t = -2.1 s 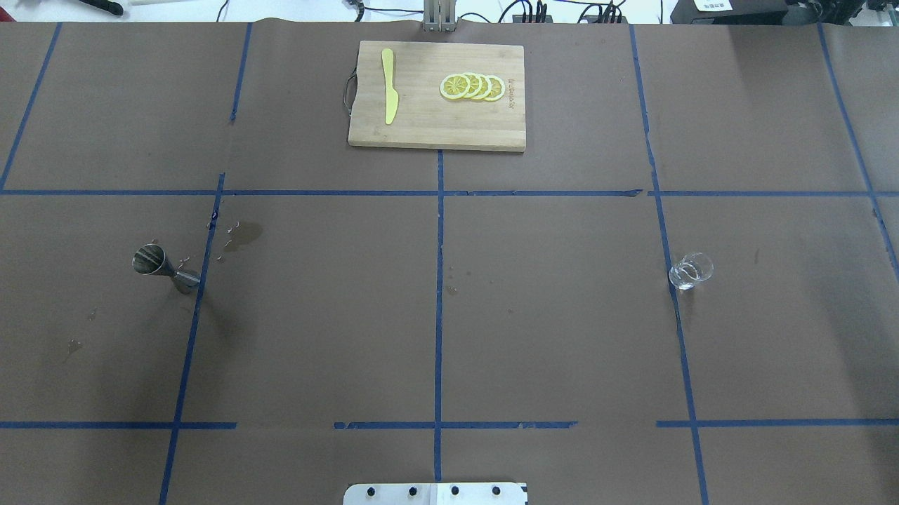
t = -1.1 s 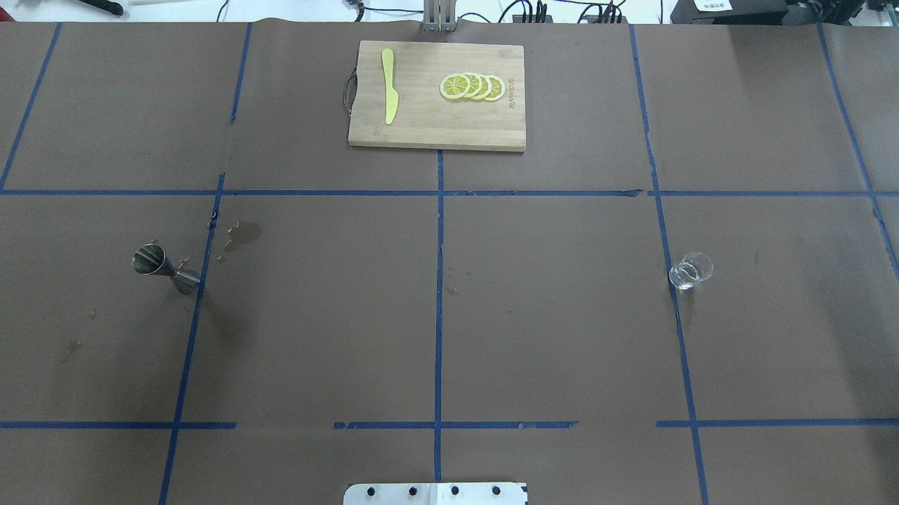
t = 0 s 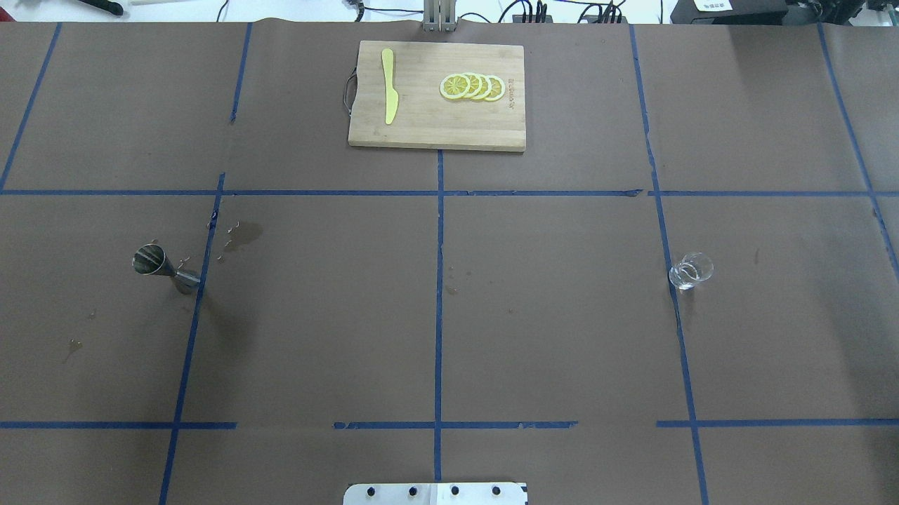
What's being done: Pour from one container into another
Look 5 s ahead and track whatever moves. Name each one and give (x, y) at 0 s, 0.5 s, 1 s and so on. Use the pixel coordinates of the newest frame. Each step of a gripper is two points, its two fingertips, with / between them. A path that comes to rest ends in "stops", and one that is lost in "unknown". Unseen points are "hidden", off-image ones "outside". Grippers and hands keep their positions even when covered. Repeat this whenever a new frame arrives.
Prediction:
robot's left gripper: outside outside outside outside (44, 211)/(90, 212) (79, 205)/(132, 206) (88, 227)/(148, 231) (103, 256)/(162, 259) (121, 266)/(177, 268) (138, 270)/(192, 272) (149, 273)/(199, 274)

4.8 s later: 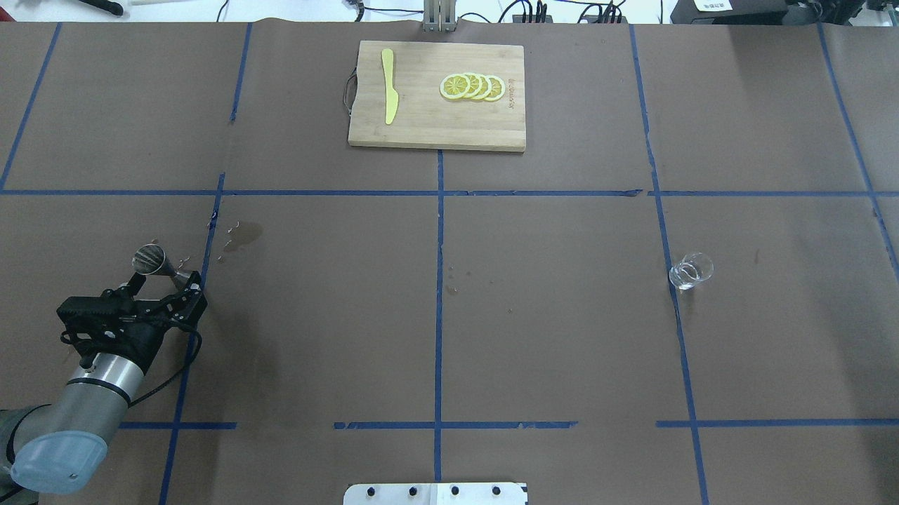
steel jigger: (166, 269) (166, 269) (166, 269) (166, 269) (164, 264) (162, 259) (157, 254) (153, 250) (152, 246) (158, 246) (162, 254)
robot's left gripper: (146, 272)/(199, 273) (153, 272)/(198, 273) (159, 270)/(195, 271) (160, 270)/(194, 271) (171, 268)/(185, 268) (168, 261)/(180, 261) (164, 256)/(175, 256) (159, 252)/(170, 252) (160, 246)/(171, 246) (167, 246)/(177, 247) (175, 256)/(185, 257)

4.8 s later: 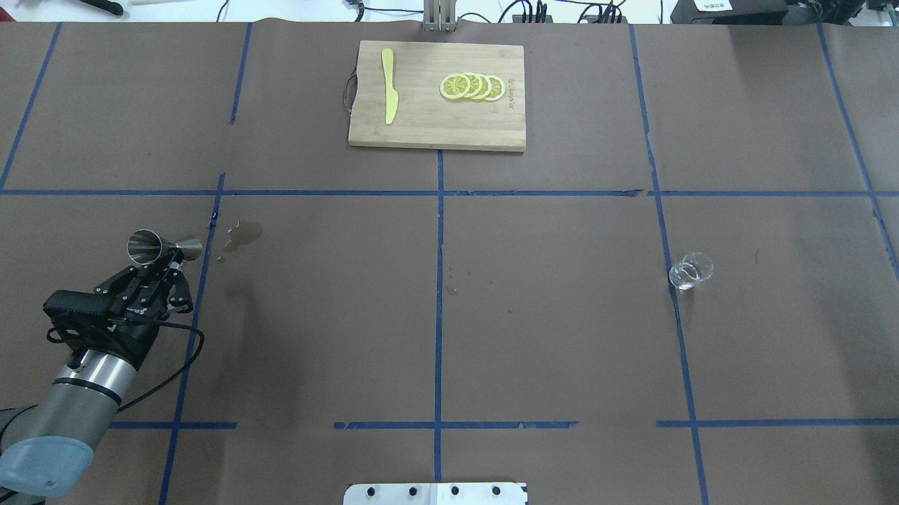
steel jigger: (162, 248) (162, 263) (160, 267) (165, 271) (171, 274) (194, 275) (236, 272) (274, 269) (295, 265) (307, 263) (310, 261)
robot's left gripper: (171, 250)/(182, 251) (171, 266)/(181, 268) (165, 270)/(175, 272) (170, 272)/(180, 274) (173, 274)/(183, 276) (188, 284)/(198, 286) (233, 281)/(243, 285) (283, 271)/(292, 276) (304, 267)/(314, 272) (310, 263)/(320, 270) (313, 262)/(322, 268)
robot's right gripper: outside outside outside outside outside outside outside outside outside (852, 249)/(898, 241) (781, 257)/(831, 251)

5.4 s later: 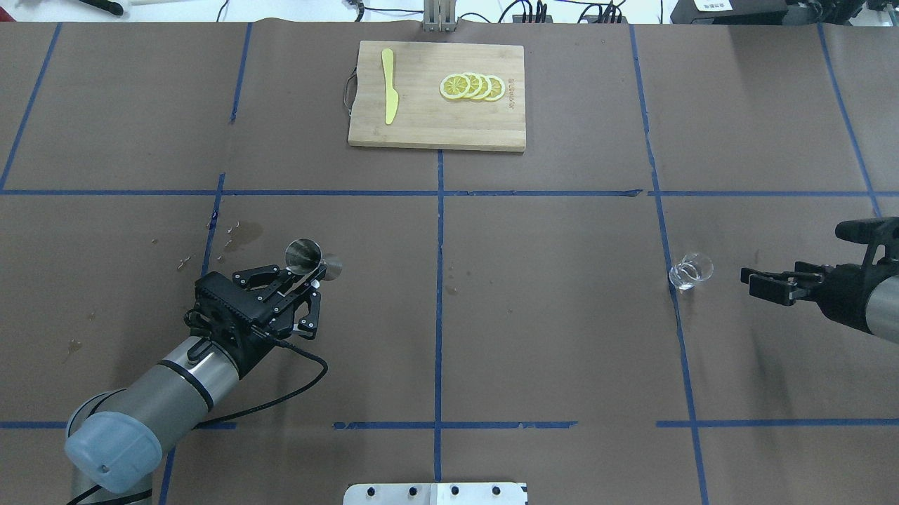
steel jigger: (312, 260) (311, 260) (309, 260) (307, 260) (305, 260) (303, 260) (303, 260) (304, 260) (305, 260) (306, 260) (330, 260)
small clear glass cup: (691, 271) (691, 271) (691, 271) (691, 271) (691, 271) (691, 271) (691, 271) (691, 271) (691, 271) (689, 267) (664, 258)
robot's left gripper: (314, 261)/(324, 268) (312, 261)/(322, 267) (312, 261)/(321, 267) (310, 260)/(319, 266) (307, 261)/(316, 267) (306, 260)/(315, 266) (306, 260)/(315, 266) (306, 260)/(315, 266) (307, 260)/(316, 266) (308, 259)/(317, 266) (339, 263)/(348, 270)
robot's right gripper: (745, 270)/(796, 264) (717, 290)/(769, 283) (705, 291)/(761, 283) (679, 287)/(735, 282) (660, 287)/(714, 282) (663, 288)/(715, 283) (657, 272)/(708, 269) (660, 266)/(708, 263) (669, 262)/(703, 260) (666, 255)/(695, 253) (646, 240)/(676, 236)

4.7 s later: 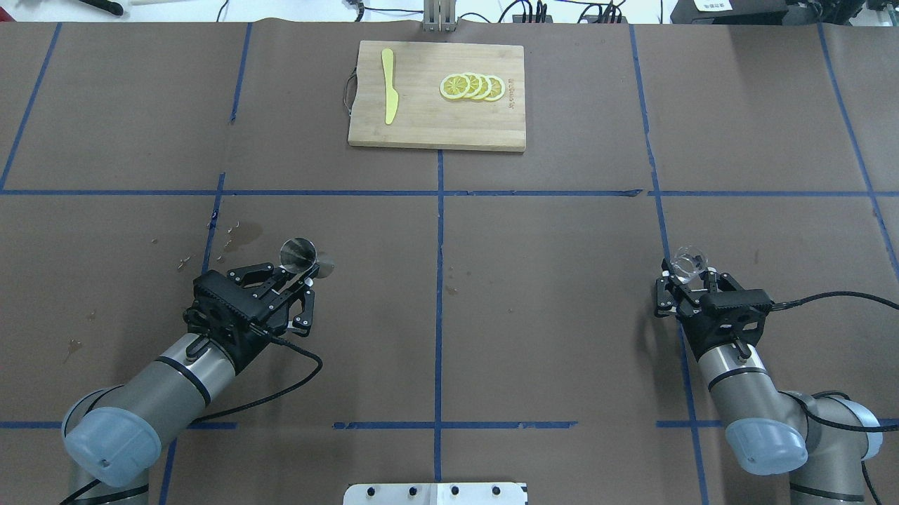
steel jigger: (306, 260) (343, 260) (381, 261) (414, 261) (422, 262) (430, 262) (440, 262) (445, 262) stops
small clear glass cup: (688, 265) (652, 255) (615, 244) (575, 236) (528, 240) (505, 248) (496, 249) (491, 245) (487, 238) (486, 232) (485, 229)
robot's left gripper: (312, 259)/(321, 266) (356, 266)/(364, 274) (392, 266)/(400, 273) (413, 268)/(421, 275) (421, 269)/(428, 277) (426, 270)/(434, 278) (439, 269)/(446, 277) (443, 270)/(450, 277) stops
robot's right gripper: (659, 250)/(688, 247) (638, 237)/(669, 232) (592, 238)/(624, 231) (552, 230)/(587, 223) (502, 233)/(538, 223) (491, 245)/(524, 231) (484, 248)/(514, 231) (483, 244)/(512, 226) (482, 235)/(509, 215) (486, 231)/(511, 210) (487, 229)/(510, 207)

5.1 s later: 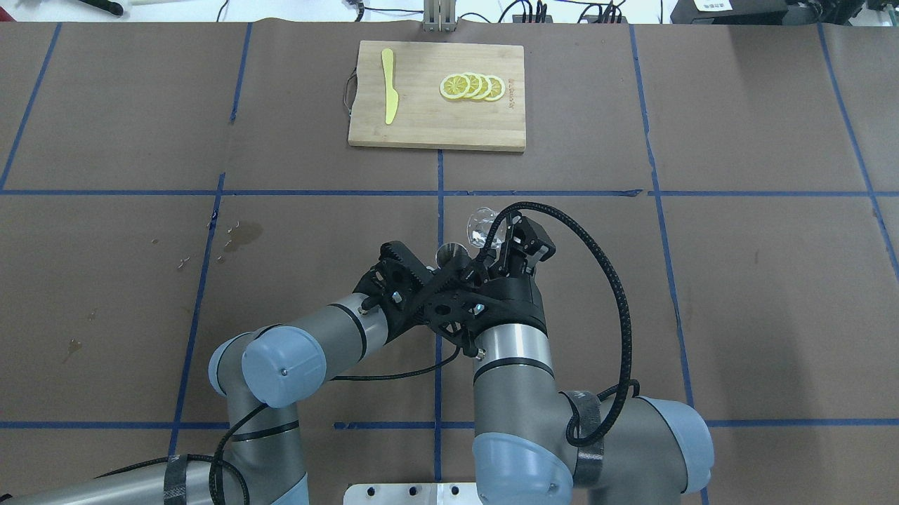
robot's right gripper: (487, 229)/(510, 206) (482, 228)/(503, 204) (481, 229)/(499, 205) (482, 230)/(498, 205) (481, 230)/(496, 204) (482, 230)/(496, 204) (483, 229)/(494, 202) (482, 228)/(493, 201) stops

